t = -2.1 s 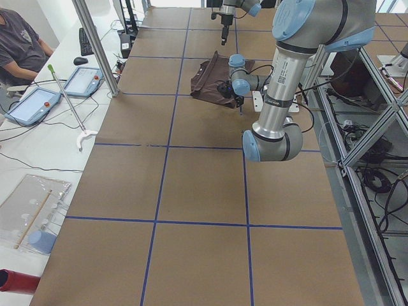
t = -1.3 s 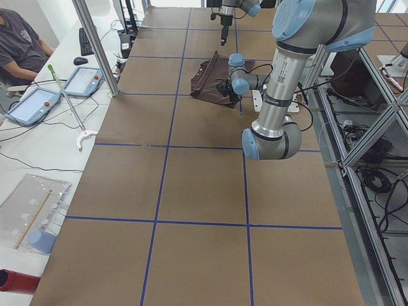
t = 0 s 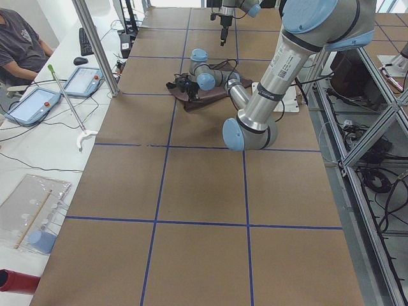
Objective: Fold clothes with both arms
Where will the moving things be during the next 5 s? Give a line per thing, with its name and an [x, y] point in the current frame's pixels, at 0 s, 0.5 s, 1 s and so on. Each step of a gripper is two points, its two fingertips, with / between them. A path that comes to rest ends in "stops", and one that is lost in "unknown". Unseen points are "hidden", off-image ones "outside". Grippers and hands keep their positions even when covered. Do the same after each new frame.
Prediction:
dark brown cloth: [207, 87] [194, 90] [185, 93] stops
robot's left gripper: [191, 103]/[191, 102] [163, 103]/[163, 103] [149, 100]/[149, 100] [144, 102]/[144, 95] [149, 97]/[148, 84] [163, 88]/[162, 74] [172, 86]/[171, 72] stops
robot's right gripper: [222, 47]/[224, 44] [221, 47]/[223, 44] [221, 47]/[223, 44] [221, 47]/[223, 44] [218, 52]/[220, 48] [215, 61]/[217, 55] [214, 75]/[215, 67] [218, 81]/[219, 72] stops

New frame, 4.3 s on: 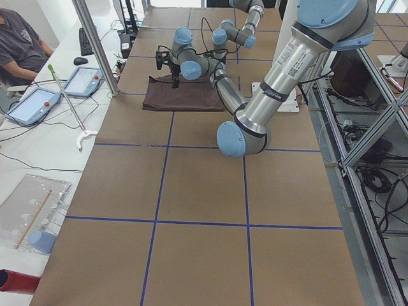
robot's left gripper: [173, 88]/[172, 74] [173, 87]/[173, 73] [175, 87]/[174, 72] [175, 86]/[174, 71] [178, 86]/[177, 72] [201, 96]/[195, 84] [217, 108]/[209, 97] [223, 111]/[215, 101] [226, 112]/[218, 103] [223, 110]/[221, 107] [224, 105]/[223, 104]
robot's right gripper: [220, 82]/[221, 72] [219, 81]/[220, 72] [218, 79]/[219, 70] [215, 75]/[217, 66] [211, 68]/[213, 60] [209, 65]/[211, 58] stops

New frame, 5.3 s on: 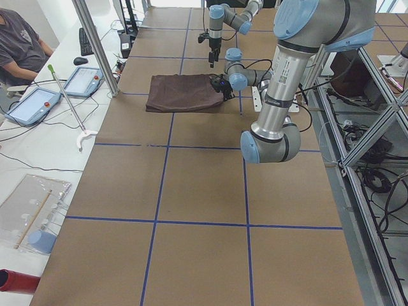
robot's right gripper: [212, 68]/[216, 62] [220, 77]/[226, 71] [218, 80]/[225, 73] [217, 80]/[223, 74] [217, 80]/[223, 74] [217, 80]/[223, 74] [219, 79]/[220, 78] [219, 79]/[221, 77] [217, 80]/[223, 74] stops

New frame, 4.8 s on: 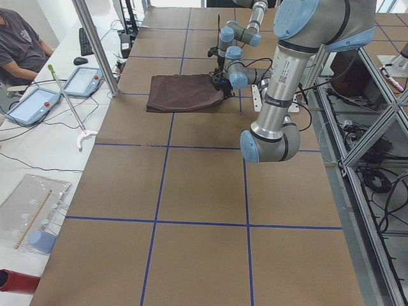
dark brown cloth: [186, 92] [186, 92] [187, 92] [187, 92] [195, 92] [203, 93] [211, 94] [208, 95] [202, 97] [198, 98] [196, 98]
robot's left gripper: [225, 99]/[225, 99] [225, 99]/[225, 99] [225, 99]/[225, 99] [225, 99]/[225, 99] [225, 99]/[225, 99] [229, 95]/[229, 94] [250, 87]/[250, 86] [243, 86]/[242, 86] [216, 92]/[215, 91] [198, 100]/[198, 99] [175, 115]/[173, 108]
robot's right gripper: [217, 80]/[224, 74] [217, 81]/[224, 74] [218, 81]/[223, 76] [219, 80]/[221, 77] [219, 78]/[219, 78] [220, 74]/[220, 74] [232, 68]/[232, 68] [225, 70]/[225, 70] [199, 72]/[200, 72] [184, 79]/[184, 79] [168, 80]/[173, 78]

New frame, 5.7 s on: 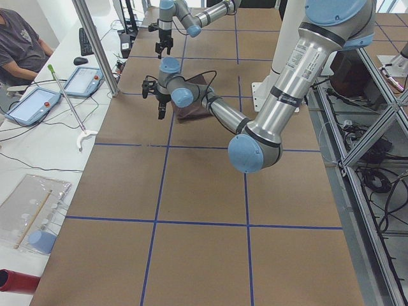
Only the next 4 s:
robot's left gripper: [160, 119]/[161, 105] [129, 157]/[140, 142] [137, 209]/[151, 190] [151, 225]/[163, 204] [167, 230]/[175, 208] stops
robot's right gripper: [160, 60]/[168, 56] [173, 23]/[176, 18] [197, 2]/outside [204, 1]/outside [205, 2]/outside stops

